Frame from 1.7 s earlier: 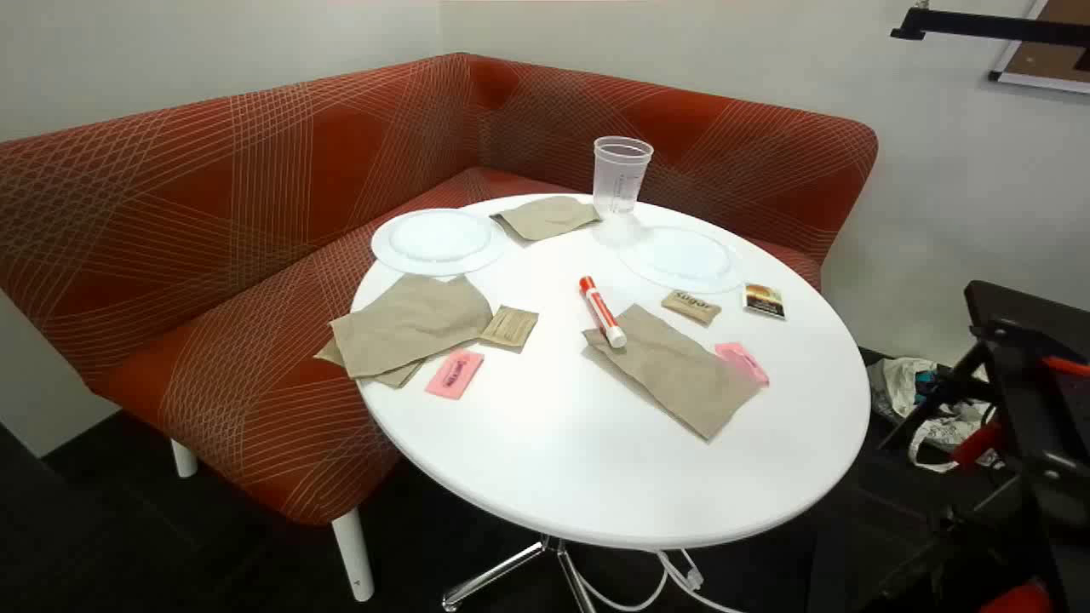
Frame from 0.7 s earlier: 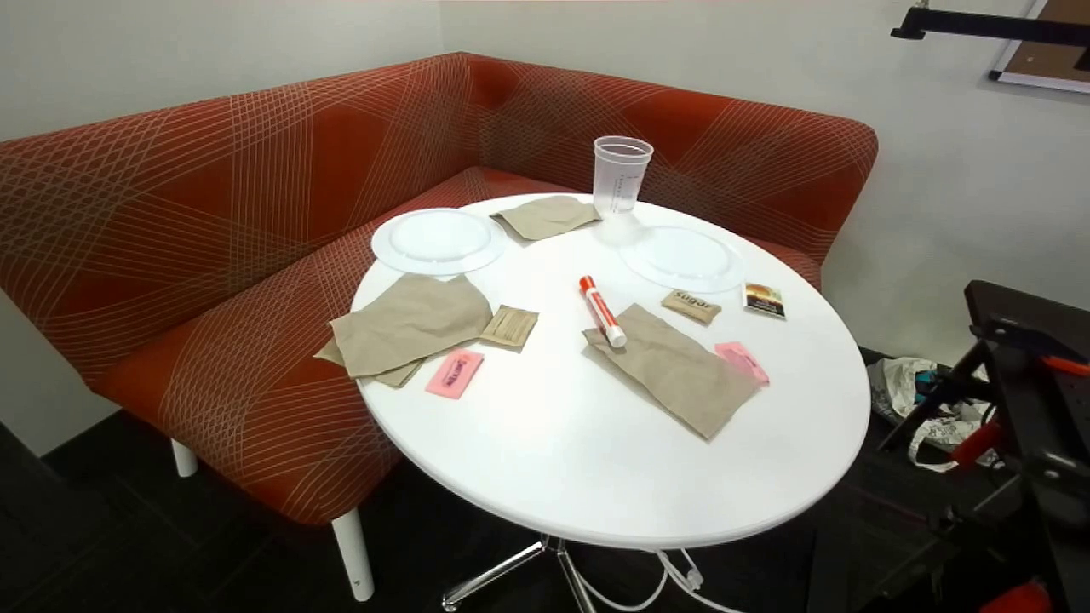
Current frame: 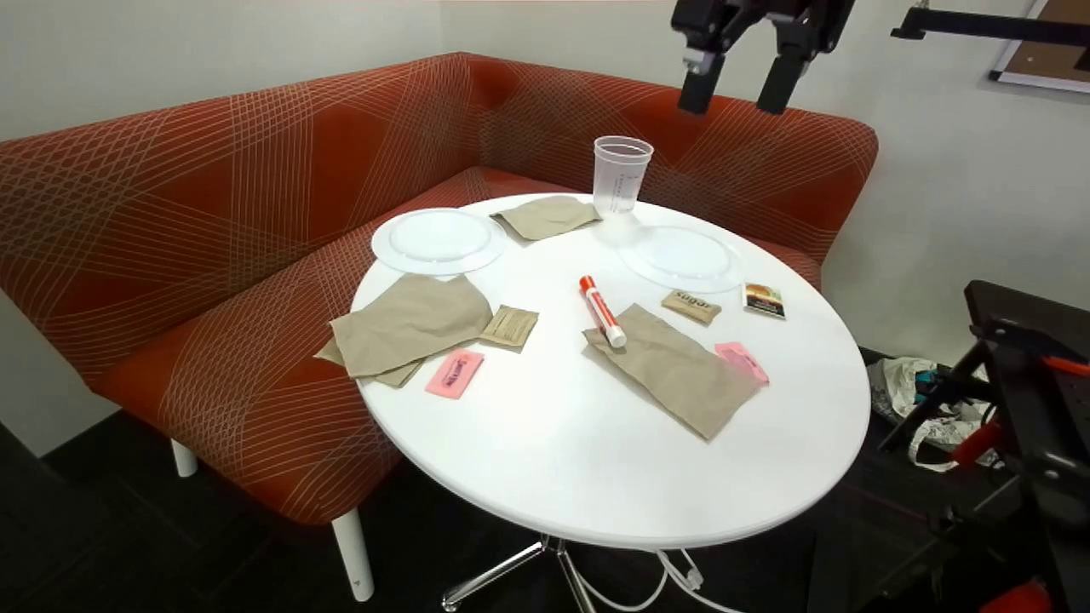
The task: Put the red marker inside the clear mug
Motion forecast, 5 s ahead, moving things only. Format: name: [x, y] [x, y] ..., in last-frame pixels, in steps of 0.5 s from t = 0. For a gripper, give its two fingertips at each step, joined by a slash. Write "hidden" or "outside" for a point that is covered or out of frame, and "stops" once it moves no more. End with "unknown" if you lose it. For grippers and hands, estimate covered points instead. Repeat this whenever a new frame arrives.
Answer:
red marker: [603, 312] [603, 312] [603, 312] [603, 312] [603, 312] [603, 312] [601, 312] [593, 310] [590, 260] [592, 172] [585, 106]
gripper: [762, 111]/[692, 111] [703, 211]/[629, 214] [698, 257]/[627, 264] [674, 279]/[605, 286] [642, 282]/[573, 287] [621, 284]/[554, 287] [607, 290]/[560, 293] [591, 289]/[577, 289] [579, 248]/[565, 248] [582, 142]/[566, 142] [583, 98]/[565, 98]

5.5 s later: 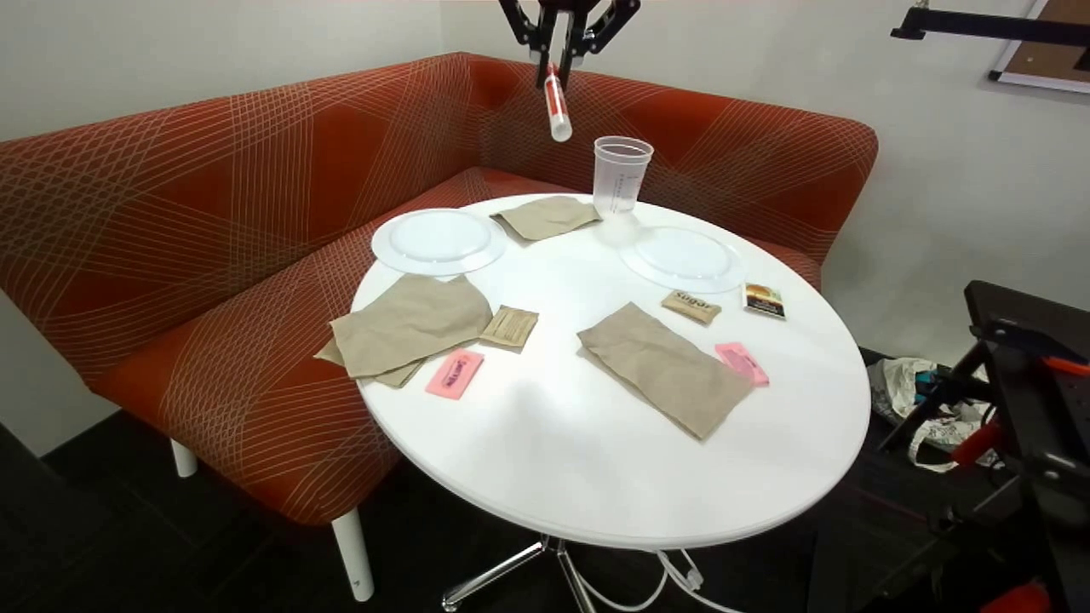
red marker: [555, 102] [553, 76] [576, 60] [607, 61] [621, 64] [632, 70] [631, 88] [626, 109] [620, 129] [619, 149] [627, 182]
gripper: [557, 84]/[540, 82] [563, 45]/[548, 42] [595, 11]/[581, 6] [634, 25]/[621, 21] [648, 21]/[635, 18] [653, 31]/[640, 29] [647, 50]/[634, 50] [636, 69]/[624, 69] [626, 88]/[614, 89] [633, 106]/[611, 109] [649, 85]/[595, 89]

